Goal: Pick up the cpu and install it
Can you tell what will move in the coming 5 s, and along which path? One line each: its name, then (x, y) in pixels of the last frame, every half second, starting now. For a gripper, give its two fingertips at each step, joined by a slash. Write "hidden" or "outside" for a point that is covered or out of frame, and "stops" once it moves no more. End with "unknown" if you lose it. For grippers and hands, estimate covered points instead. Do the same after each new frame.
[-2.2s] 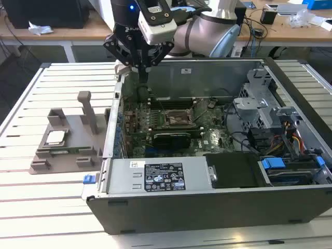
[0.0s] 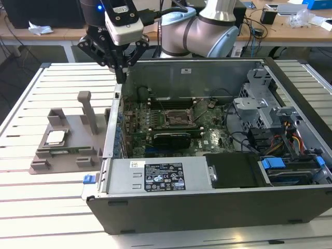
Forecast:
gripper: (123, 82)/(123, 82) (116, 82)/(115, 82) (109, 82)/(109, 82) (103, 82)/(102, 82) (99, 82)/(99, 82) (94, 82)/(94, 82) (90, 82)/(90, 82) (87, 82)/(86, 82) (84, 82)/(84, 82) (79, 83)/(79, 83) (75, 83)/(75, 83)

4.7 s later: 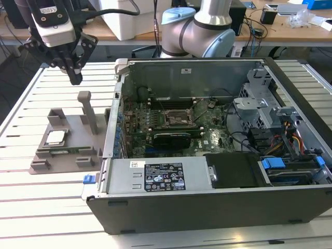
gripper: (78, 83)/(78, 83) (73, 83)/(73, 83) (69, 83)/(69, 83) (66, 83)/(66, 83) (62, 83)/(62, 83) (58, 83)/(58, 83) (55, 83)/(55, 83) (53, 83)/(52, 83) (49, 83)/(48, 83) (45, 84)/(45, 84) (41, 84)/(41, 84)

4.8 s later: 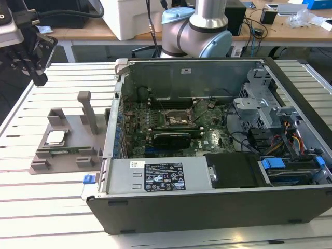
gripper: (43, 84)/(42, 84) (38, 84)/(38, 84) (34, 84)/(34, 84) (28, 84)/(28, 84) (23, 84)/(23, 84) (19, 84)/(19, 84) (19, 84)/(19, 84) (19, 84)/(19, 84) (19, 84)/(18, 84) (22, 84)/(16, 84) (30, 83)/(6, 82)

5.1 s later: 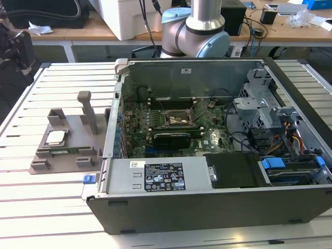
gripper: (29, 83)/(5, 83) (28, 85)/(3, 87) (28, 86)/(3, 87) (29, 87)/(3, 88) (29, 87)/(4, 89) (30, 88)/(4, 89) (30, 88)/(5, 90) (30, 89)/(5, 90) stops

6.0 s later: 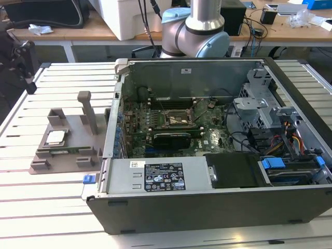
gripper: (32, 92)/(7, 94) (32, 93)/(8, 94) (33, 94)/(8, 95) (33, 94)/(8, 96) (34, 95)/(9, 96) (34, 96)/(10, 97) (35, 97)/(11, 99) (35, 98)/(11, 100) (36, 100)/(12, 101) stops

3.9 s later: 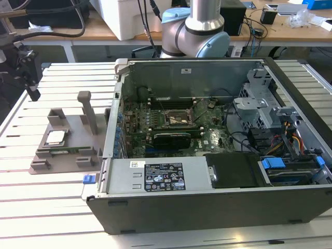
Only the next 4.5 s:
gripper: (36, 99)/(12, 101) (37, 100)/(13, 102) (37, 101)/(13, 103) (38, 102)/(14, 104) (38, 103)/(14, 104) (38, 104)/(15, 105) (39, 105)/(16, 106) (40, 106)/(16, 108) stops

